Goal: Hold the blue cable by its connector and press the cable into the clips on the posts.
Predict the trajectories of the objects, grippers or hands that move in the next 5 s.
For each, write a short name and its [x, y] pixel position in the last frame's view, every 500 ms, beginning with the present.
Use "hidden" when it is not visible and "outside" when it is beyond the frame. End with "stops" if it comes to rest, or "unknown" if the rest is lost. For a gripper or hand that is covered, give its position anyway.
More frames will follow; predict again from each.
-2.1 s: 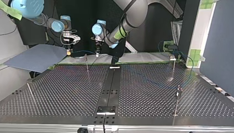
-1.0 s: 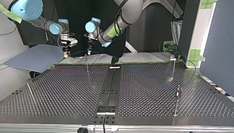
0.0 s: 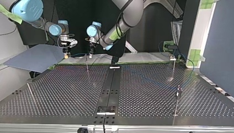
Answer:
robot's left gripper: [91, 57] [94, 59] [94, 60] [94, 63] [96, 65] [97, 67] [98, 70] [99, 68] [98, 65] [91, 56] [89, 52]
robot's right gripper: [68, 56] [67, 57] [67, 58] [68, 59] [67, 61] [66, 64] [66, 65] [66, 65] stops

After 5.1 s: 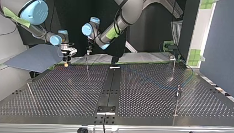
robot's left gripper: [89, 53] [90, 53] [91, 53] [91, 51] [86, 41] [83, 33] [88, 41] [98, 47] [104, 47] [108, 44] [111, 41]

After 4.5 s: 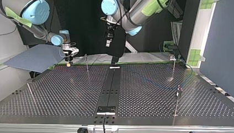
blue cable: [140, 76] [140, 76] [140, 76] [140, 76] [140, 75] [139, 74] [137, 74] stops
robot's left gripper: [108, 44] [111, 41] [115, 39] [119, 34] stops
robot's right gripper: [70, 64] [71, 64] [70, 64] [71, 64] [69, 64] [64, 64] [60, 69] stops

